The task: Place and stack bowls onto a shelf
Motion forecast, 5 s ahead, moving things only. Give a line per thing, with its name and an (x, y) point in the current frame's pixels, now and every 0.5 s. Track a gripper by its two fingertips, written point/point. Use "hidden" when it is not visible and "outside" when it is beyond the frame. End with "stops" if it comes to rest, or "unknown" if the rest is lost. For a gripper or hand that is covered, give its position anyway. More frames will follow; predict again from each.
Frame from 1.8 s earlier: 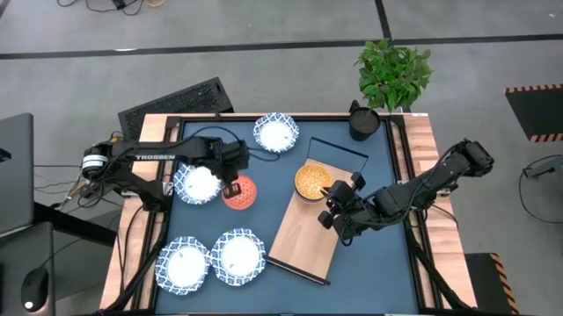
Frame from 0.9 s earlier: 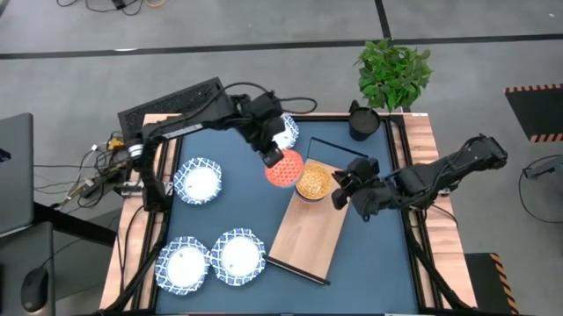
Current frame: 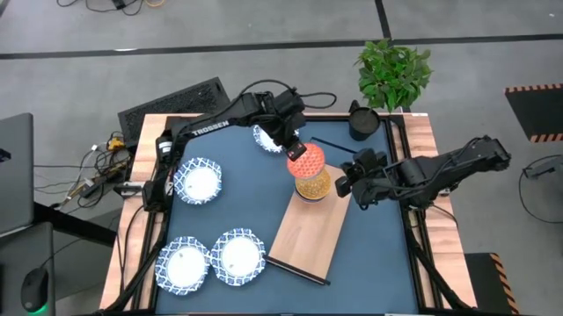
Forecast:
red patterned bowl: (305, 162) (308, 166) (308, 171) (309, 174) (310, 173) (311, 175) stops
robot's left gripper: (299, 151)/(299, 151) (299, 152)/(299, 152) (300, 158)/(300, 158) (304, 157)/(304, 157) (303, 160)/(303, 160) (304, 162)/(304, 162) (303, 162)/(303, 162) (307, 162)/(307, 163) (306, 160)/(308, 164) (291, 168)/(292, 174) (288, 193)/(288, 200)
robot's right gripper: (340, 165)/(344, 163) (342, 163)/(345, 161) (342, 162)/(345, 160) (343, 162)/(346, 160) (344, 162)/(347, 160) (344, 163)/(347, 162) (339, 165)/(342, 163) (339, 166)/(342, 164) (337, 168)/(340, 166) (328, 167)/(331, 164) (324, 170)/(327, 168)

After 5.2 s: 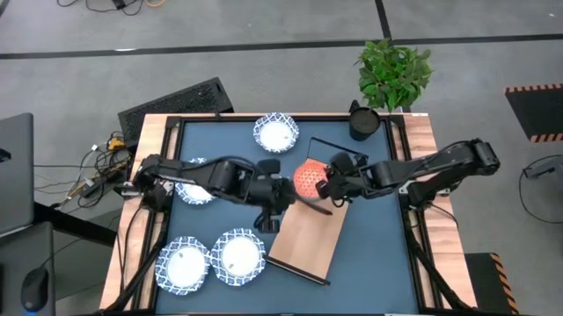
robot's left gripper: (285, 194)/(285, 202) (296, 183)/(294, 190) (304, 160)/(302, 165) (304, 164)/(302, 169) (307, 164)/(306, 169) (306, 166)/(305, 171) (306, 165)/(305, 170) (298, 161)/(297, 166) (288, 154)/(287, 158) (293, 156)/(291, 160) (296, 165)/(294, 169)
robot's right gripper: (324, 169)/(327, 167) (327, 197)/(330, 194) (324, 205)/(326, 203) (323, 205)/(325, 203) (324, 202)/(327, 200) (323, 202)/(325, 200) (320, 203)/(323, 201) stops

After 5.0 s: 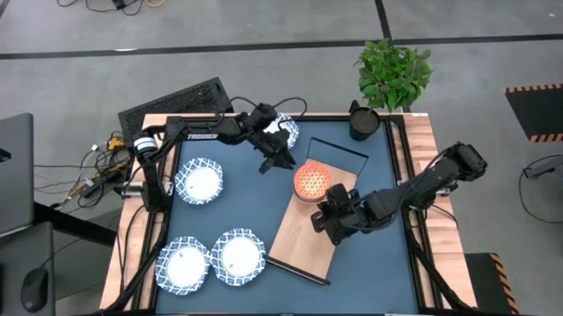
red patterned bowl: (312, 181) (313, 180) (316, 179) (318, 179) (318, 179) (320, 177) (322, 174) stops
robot's left gripper: (296, 165)/(294, 169) (298, 173)/(296, 177) (300, 172)/(298, 175) (297, 170)/(295, 173) (302, 178)/(300, 181) stops
robot's right gripper: (317, 205)/(320, 203) (317, 203)/(319, 201) (317, 203)/(320, 202) (317, 203)/(320, 202) (318, 203)/(321, 202) (317, 202)/(320, 201) (327, 198)/(330, 196) (328, 197)/(330, 196) (328, 191)/(331, 190) (326, 195)/(329, 193) (325, 197)/(328, 195)

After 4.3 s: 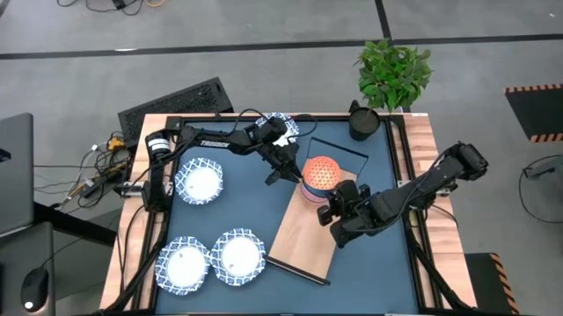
robot's left gripper: (303, 178)/(301, 182) (304, 181)/(302, 185) (303, 176)/(301, 180) (302, 185)/(299, 190) (312, 194)/(312, 194) (308, 198)/(308, 198) stops
robot's right gripper: (326, 195)/(329, 193) (325, 196)/(329, 194) (325, 198)/(328, 196) (325, 198)/(328, 196) (325, 201)/(328, 199) (325, 201)/(328, 199) (317, 200)/(320, 197) (315, 194)/(317, 193) (319, 186)/(319, 186) (317, 197)/(317, 196) (323, 179)/(323, 179)

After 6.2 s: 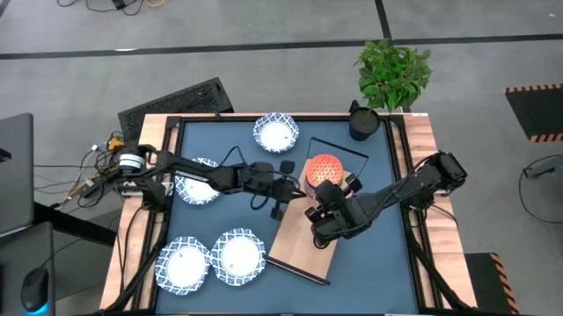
robot's left gripper: (307, 195)/(307, 195) (312, 195)/(312, 195) (311, 188)/(311, 188) (310, 192)/(310, 192) (315, 188)/(315, 188) (318, 187)/(318, 187) (314, 188)/(314, 188) (315, 184)/(315, 184) (277, 147)/(277, 148) (269, 143)/(270, 151) (272, 146)/(273, 155)
robot's right gripper: (322, 186)/(322, 185) (320, 188)/(321, 187) (318, 196)/(318, 195) (327, 192)/(327, 192) (336, 196)/(337, 196) (337, 195)/(338, 195) (337, 197)/(338, 196) (343, 187)/(344, 186) (337, 169)/(339, 169) (347, 152)/(352, 151) (346, 153)/(351, 152)

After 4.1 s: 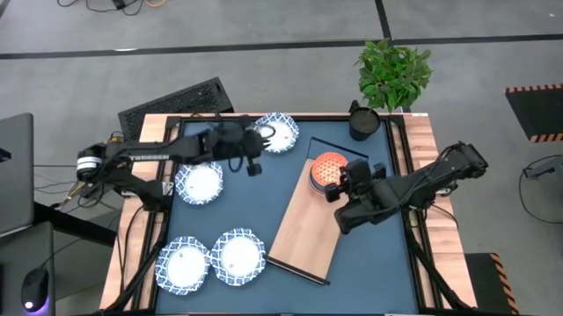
blue and white shallow bowl: (276, 133) (276, 133) (276, 133) (276, 133) (277, 132) (275, 140) (273, 154) (291, 205) (301, 228) (297, 240) (305, 237)
robot's left gripper: (271, 142)/(271, 144) (269, 144)/(271, 153) (272, 146)/(273, 154) (277, 148)/(278, 157) (272, 144)/(272, 152) (272, 146)/(272, 146) (266, 171)/(266, 171) (275, 219)/(275, 219) (282, 240)/(282, 240) (284, 244)/(280, 248) (292, 244)/(286, 249)
robot's right gripper: (339, 168)/(341, 167) (347, 151)/(352, 150) (345, 153)/(350, 152) (340, 157)/(346, 156) (340, 159)/(346, 157) (339, 163)/(344, 161) (338, 166)/(343, 165) (338, 166)/(343, 164) (338, 169)/(343, 167) (337, 171)/(342, 169) (336, 173)/(341, 171)

